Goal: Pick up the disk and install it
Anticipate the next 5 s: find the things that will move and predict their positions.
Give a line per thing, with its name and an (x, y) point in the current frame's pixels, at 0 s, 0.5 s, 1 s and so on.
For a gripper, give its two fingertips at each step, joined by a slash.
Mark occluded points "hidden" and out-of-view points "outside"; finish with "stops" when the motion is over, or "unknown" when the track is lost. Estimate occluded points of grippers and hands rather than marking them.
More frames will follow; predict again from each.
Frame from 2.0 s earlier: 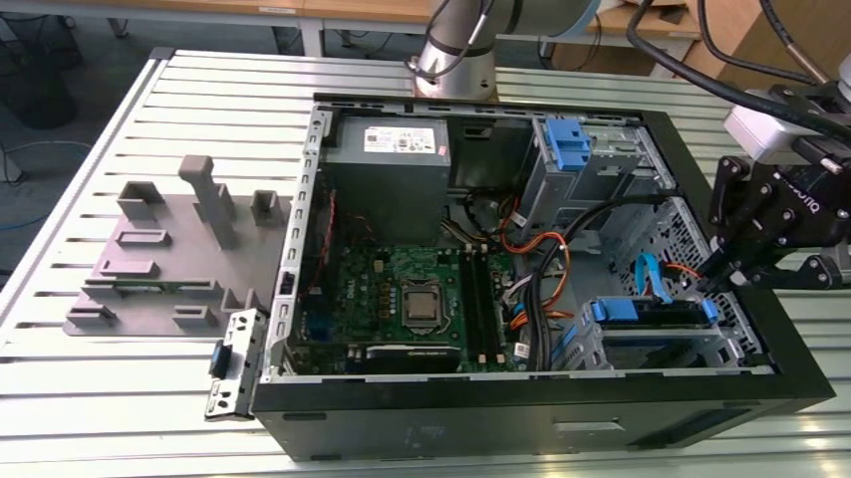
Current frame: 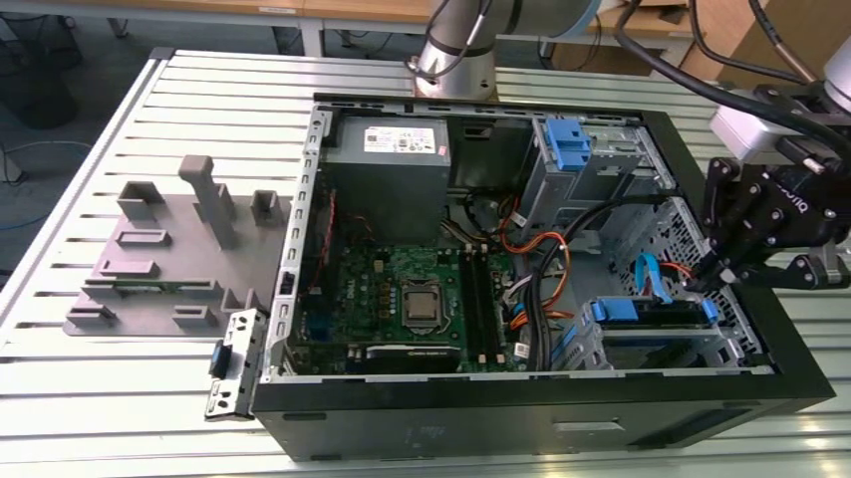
black power connector with orange wires: (697, 284) (696, 287) (694, 290) (693, 294) (693, 295) (693, 296) (693, 296) (692, 296) (690, 296) stops
black robot gripper: (690, 279)/(698, 288) (689, 282)/(697, 291) (687, 285)/(695, 294) (685, 288)/(693, 298) (685, 290)/(693, 299) (685, 291)/(693, 300) (685, 291)/(693, 300) (684, 291)/(692, 300) (682, 291)/(690, 300) stops

